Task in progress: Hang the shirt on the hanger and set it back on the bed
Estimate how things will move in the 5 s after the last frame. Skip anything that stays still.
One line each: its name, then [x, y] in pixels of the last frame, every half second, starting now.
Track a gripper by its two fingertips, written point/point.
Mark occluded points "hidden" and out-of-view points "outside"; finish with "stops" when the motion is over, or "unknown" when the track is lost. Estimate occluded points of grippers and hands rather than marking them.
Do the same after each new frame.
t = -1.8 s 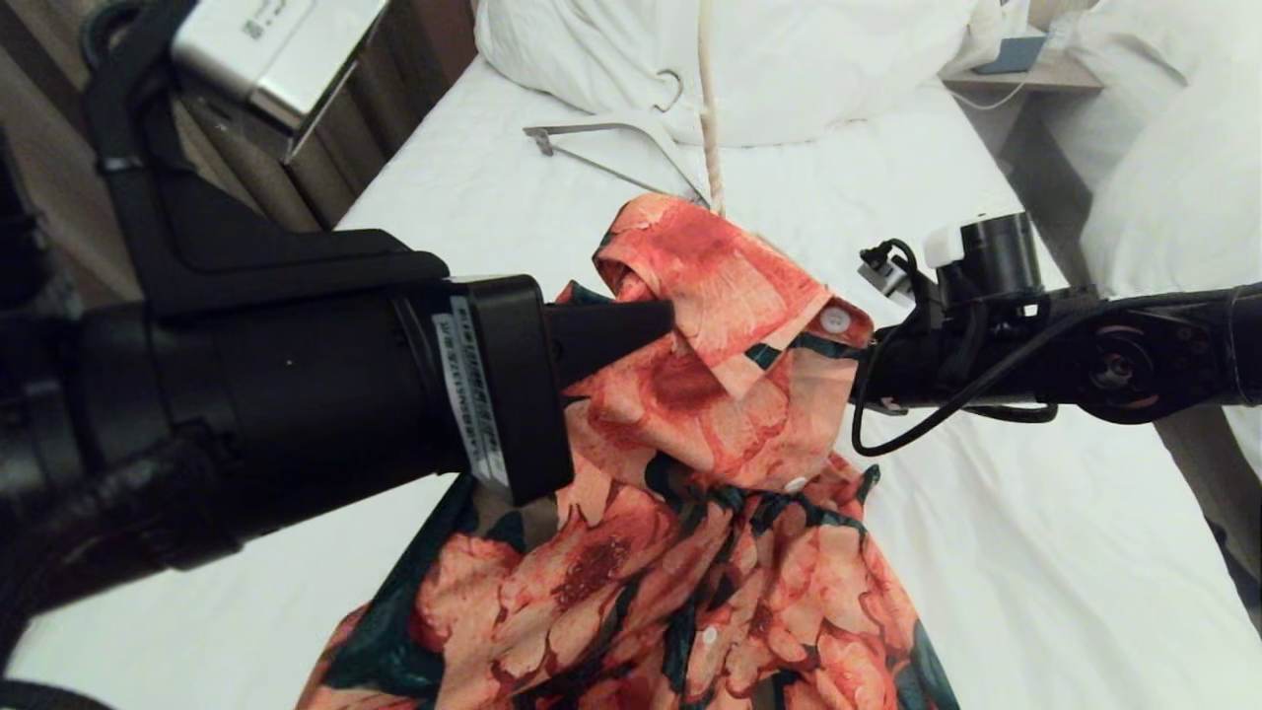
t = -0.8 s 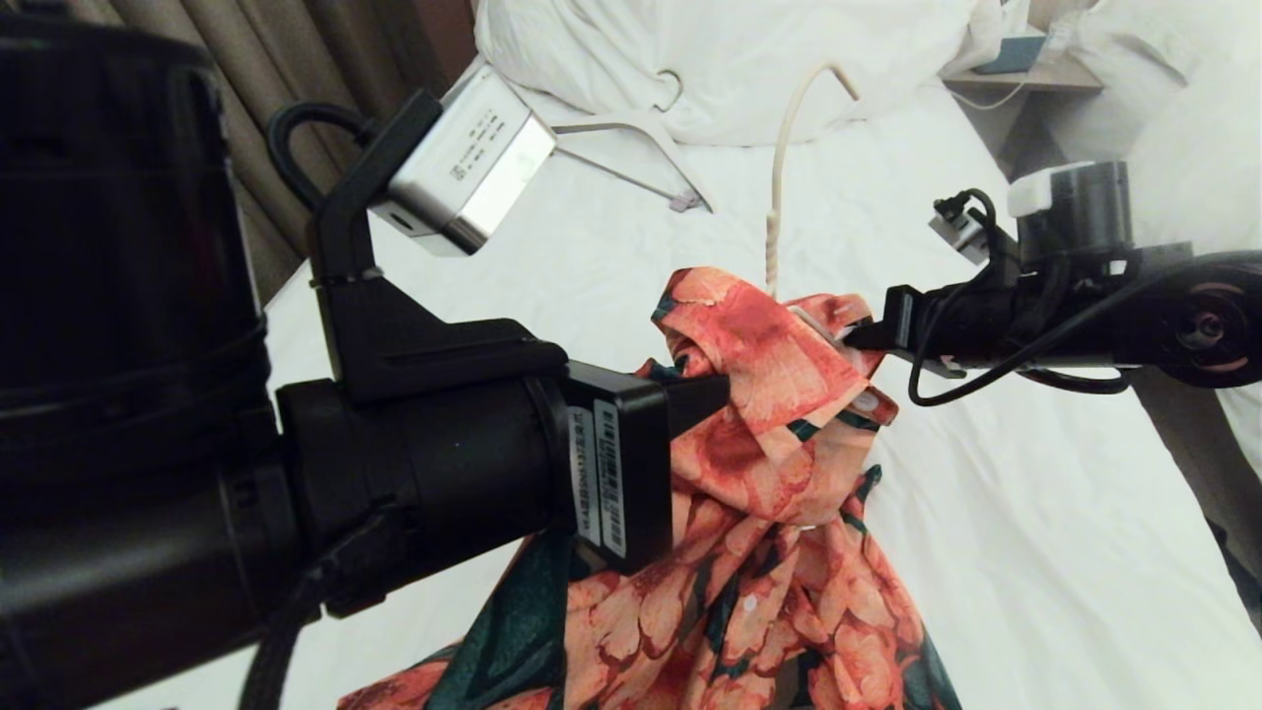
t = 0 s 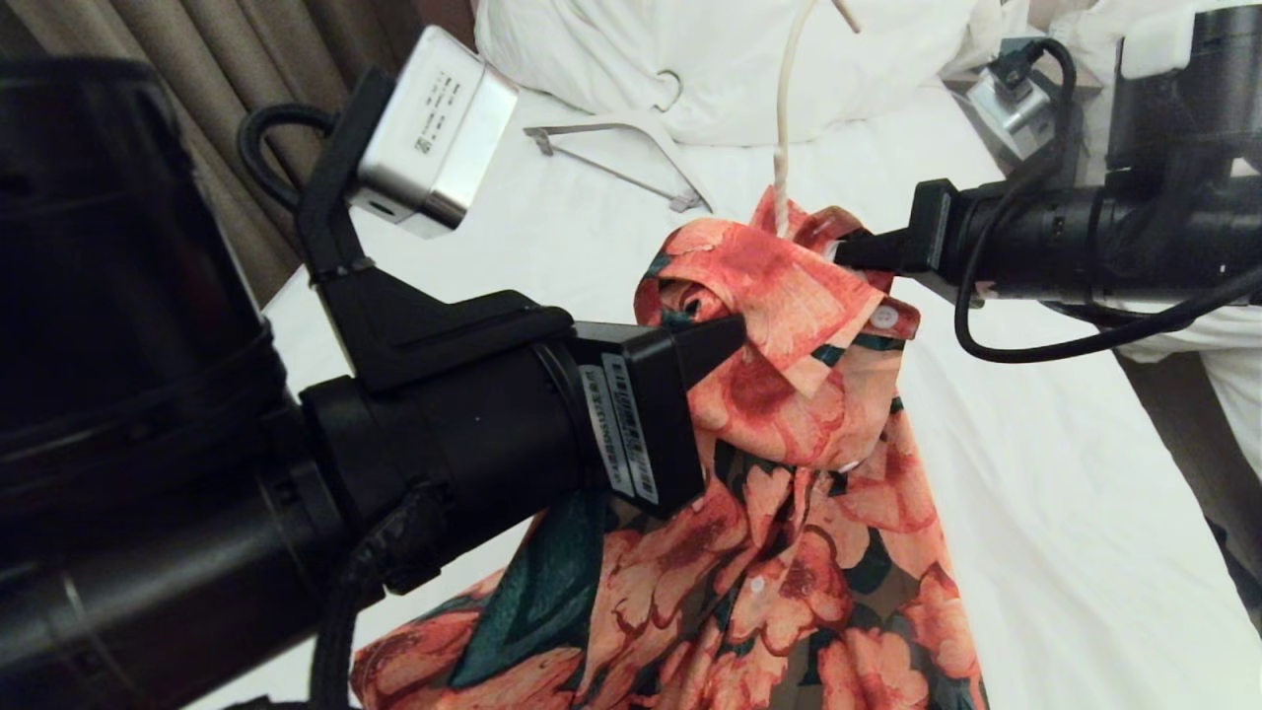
orange floral shirt: [702, 513] [718, 459] [734, 404] [728, 389] [724, 381] [724, 382] [718, 380] stops
thin beige wire hanger: [763, 304] [751, 255] [739, 207] [749, 197] [741, 209] [728, 248] [714, 293] [704, 322] [700, 335] [699, 338] [695, 345]
robot's left gripper: [728, 329]/[736, 330] [754, 266]/[761, 266] [699, 167]/[703, 165] [658, 114]/[662, 112] [661, 121]/[665, 119] [673, 136]/[677, 134] [677, 137]/[681, 135] stops
robot's right gripper: [815, 247]/[816, 248] [790, 145]/[791, 146] [818, 88]/[820, 90] [815, 82]/[816, 84] [794, 127]/[795, 128] [799, 184]/[801, 186] [795, 242]/[797, 243] [783, 298]/[784, 298] [770, 302]/[791, 306] [760, 307]/[823, 318] [765, 291]/[844, 308]

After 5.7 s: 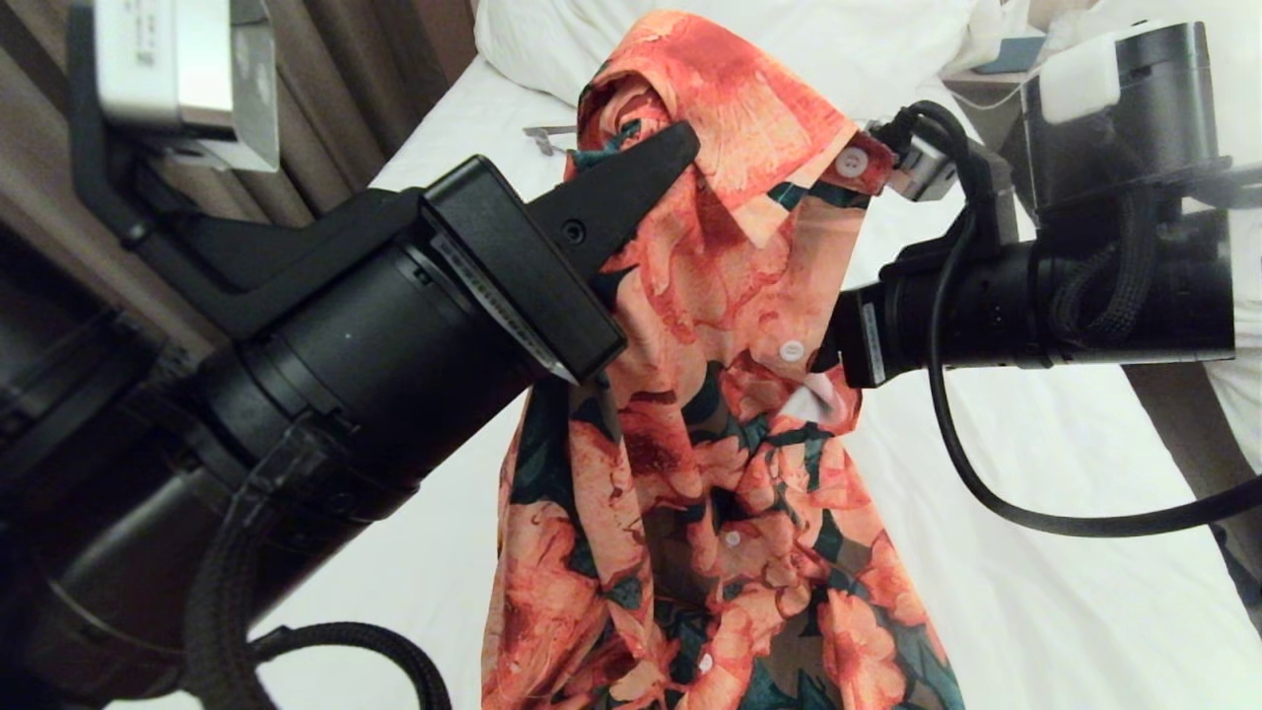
orange floral shirt: [712, 387] [710, 394] [710, 391] [710, 393] [711, 417] [711, 450] [705, 477] [708, 490] [710, 487] [710, 472] [711, 465]
thin beige wire hanger: [690, 355] [683, 355] [682, 350] [686, 341] [709, 329] [740, 330] [751, 314] [754, 309] [753, 294] [752, 264] [753, 246]
robot's left gripper: [687, 149]/[691, 147] [695, 160]/[699, 158] [693, 157]/[698, 155] [690, 151]/[694, 149] [696, 208]/[700, 208] [688, 277]/[692, 278] [705, 285]/[709, 286] [681, 310]/[750, 339] [566, 236]/[666, 276] [454, 241]/[515, 278] [431, 228]/[432, 228]
robot's right gripper: [715, 344]/[803, 313] [708, 329]/[753, 311] [713, 315]/[717, 314] [733, 282]/[736, 281] [757, 229]/[760, 228] [775, 195]/[779, 194] [785, 177]/[789, 177] [793, 170]/[796, 169] [810, 146]/[814, 145] [821, 84]/[825, 84] [814, 78]/[819, 77]

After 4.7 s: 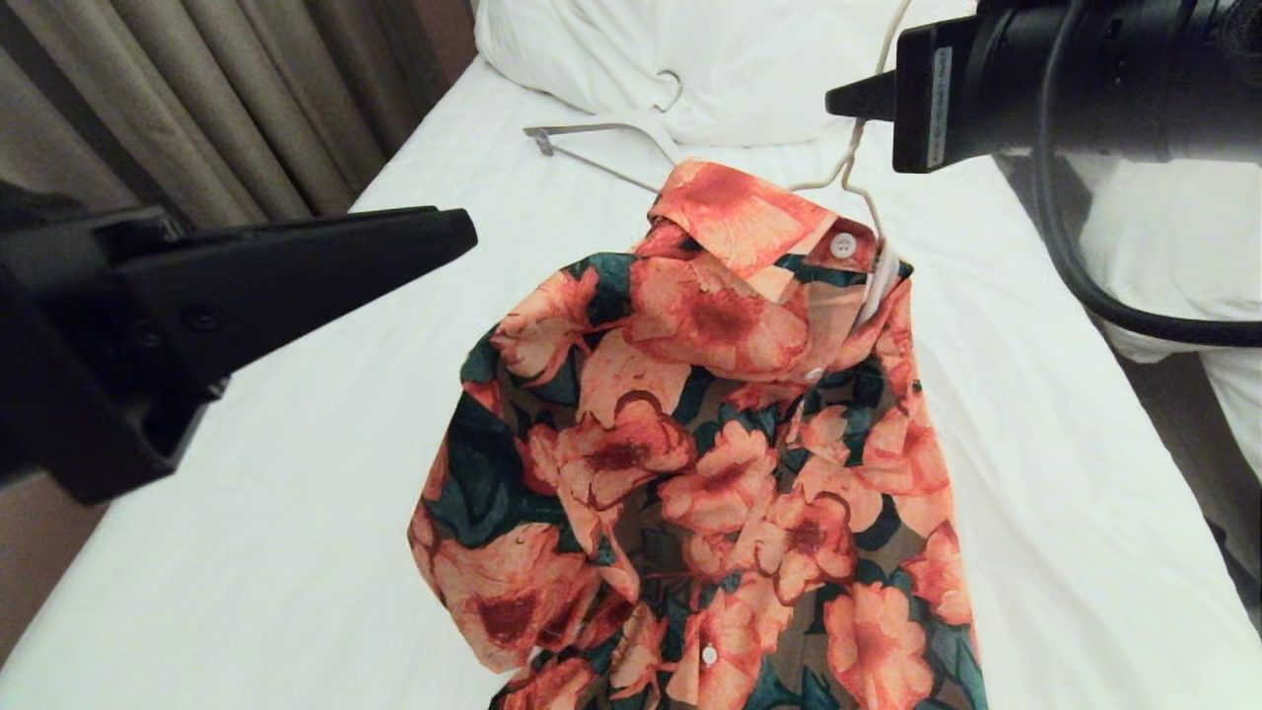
orange floral shirt: [710, 465] [708, 464] [702, 456] [703, 446] [700, 425] [723, 415] [747, 418] [769, 418] [776, 418] stops
thin beige wire hanger: [751, 250] [753, 244] [755, 240] [758, 225] [764, 206] [788, 198] [815, 201] [847, 200] [861, 200] [870, 200] [878, 201]
robot's left gripper: [435, 224]/[472, 242] [425, 227]/[427, 228] [419, 220]/[420, 221] [450, 257]/[451, 258] [467, 268]/[468, 269] [483, 280]/[484, 281] [508, 296]/[510, 297] [568, 343]/[570, 344] [591, 361]/[636, 390] [606, 339]/[682, 380] [558, 347]/[636, 397]
robot's right gripper: [820, 81]/[824, 81] [815, 76]/[819, 75] [823, 73]/[827, 72] [824, 64]/[829, 63] [829, 27]/[833, 25] [852, 9]/[856, 8] [873, 11]/[877, 10] [913, 20]/[918, 19] [937, 2]/[941, 0] [925, 30]/[929, 29] [941, 33]/[945, 32]

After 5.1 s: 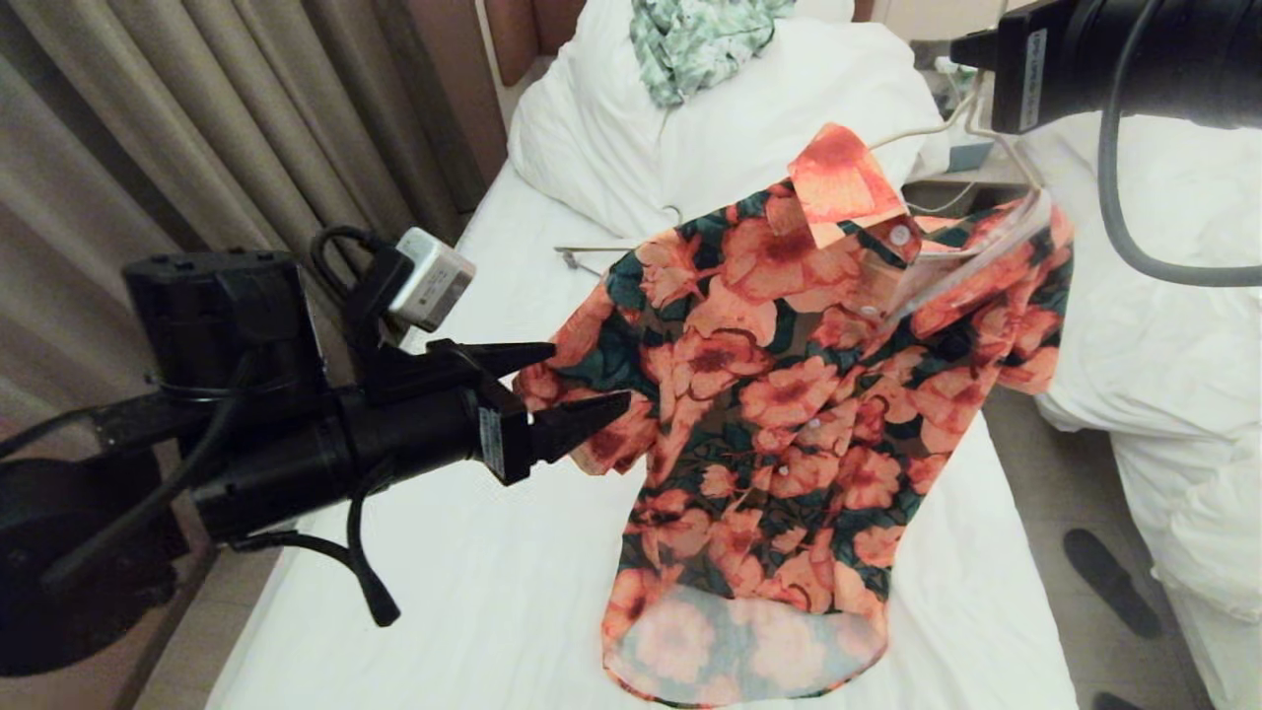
orange floral shirt: [785, 416] [782, 421] [777, 423] [772, 424] [766, 424] [767, 424] [780, 425] [791, 426] [806, 355] [789, 260] [786, 239]
thin beige wire hanger: [879, 201] [865, 208] [856, 213] [857, 211] [862, 203] [871, 201] [877, 202] [877, 206] [883, 114] [863, 38] [861, 27]
robot's left gripper: [550, 349]/[627, 402] [533, 336]/[611, 389] [571, 347]/[616, 374] [588, 361]/[590, 362] [550, 363]/[551, 364] [553, 373]/[554, 374] [536, 343]/[562, 357] [426, 283]/[480, 302] [413, 278]/[414, 278] stops
robot's right gripper: [942, 33]/[946, 32] [924, 45]/[928, 43] [914, 47]/[918, 45] [906, 53]/[910, 52] [914, 41]/[918, 39] [939, 32]/[942, 30] [934, 42]/[938, 40] [934, 50]/[937, 48] outside outside outside

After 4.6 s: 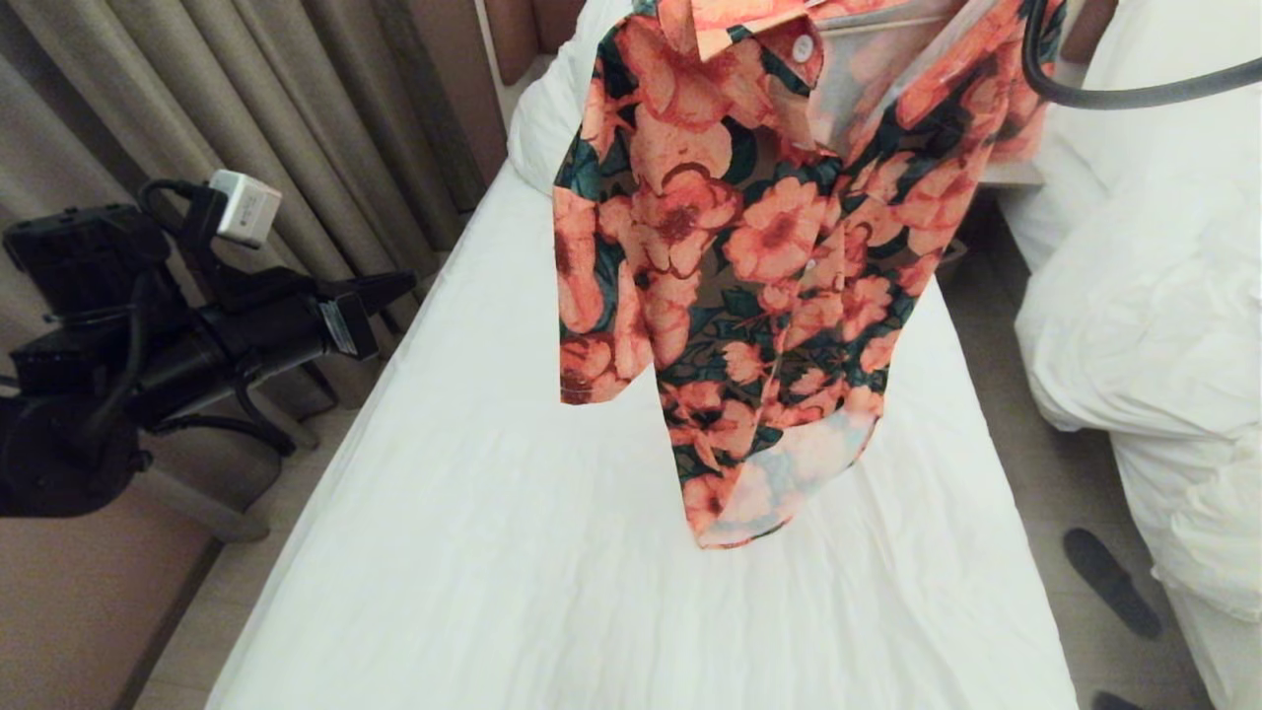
orange floral shirt: [785, 241] [787, 239] [789, 237] [783, 263] [774, 299] [766, 335] [744, 354] [721, 369] [705, 369] [704, 368] [716, 364]
thin beige wire hanger: [858, 24] [862, 27] [867, 31] [852, 73] [831, 130] [810, 188] [761, 223] [716, 251] [699, 253] [698, 253] [720, 245]
robot's left gripper: [412, 280]/[413, 281] [412, 285]/[414, 285] [412, 283]/[413, 284] [412, 273]/[414, 274] [460, 233]/[461, 233] [593, 278]/[595, 278] [605, 312]/[653, 319] [591, 308]/[672, 318] [587, 308]/[643, 316] [592, 303]/[593, 304] [511, 255]/[512, 255]
robot's right gripper: outside outside outside outside outside [823, 43]/[827, 42] [767, 110]/[771, 109] [715, 138]/[719, 138] [692, 145]/[696, 144] [697, 148]/[700, 147] [761, 137]/[764, 136]

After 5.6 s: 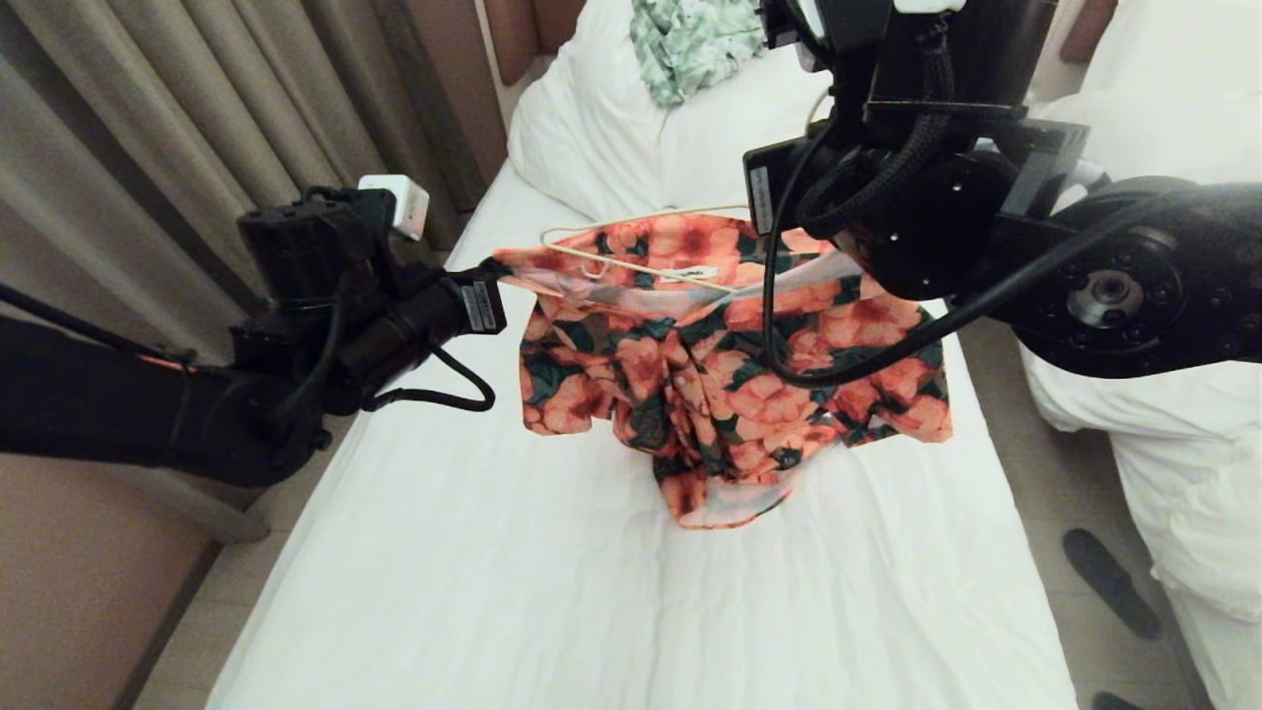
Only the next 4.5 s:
orange floral shirt: [730, 359] [739, 376] [745, 392] [780, 457] [777, 467] stops
thin beige wire hanger: [745, 235] [750, 260] [752, 272] [745, 301] [767, 396] [793, 467] [789, 491] stops
robot's left gripper: [485, 273]/[487, 273] [503, 301]/[504, 301] [484, 296]/[516, 299] [439, 268]/[477, 268] [406, 223]/[408, 223] [408, 219]/[409, 219] [400, 212]/[401, 212] [376, 264]/[378, 264] [118, 293]/[120, 293] outside
robot's right gripper: [778, 142]/[781, 142] [770, 172]/[774, 171] [766, 181]/[770, 181] [757, 216]/[760, 216] [752, 325]/[754, 325] [785, 400]/[801, 398] [785, 434]/[828, 424] [903, 447]/[905, 446] [1231, 399]/[1234, 399] outside

